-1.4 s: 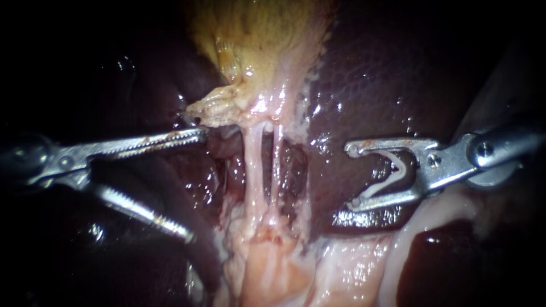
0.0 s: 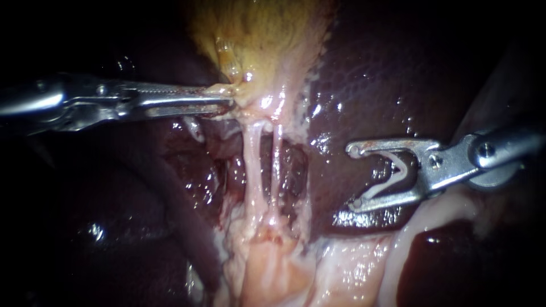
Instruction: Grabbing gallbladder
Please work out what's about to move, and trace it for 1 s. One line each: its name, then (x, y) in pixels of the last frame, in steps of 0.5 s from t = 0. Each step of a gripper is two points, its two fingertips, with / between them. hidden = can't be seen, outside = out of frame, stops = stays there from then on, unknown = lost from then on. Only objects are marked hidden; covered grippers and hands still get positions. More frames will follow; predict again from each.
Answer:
yellow gallbladder: (264, 51) (254, 48) (247, 45)
left gripper: (232, 96)/(233, 106) (204, 77)/(205, 86) (188, 64)/(189, 72)

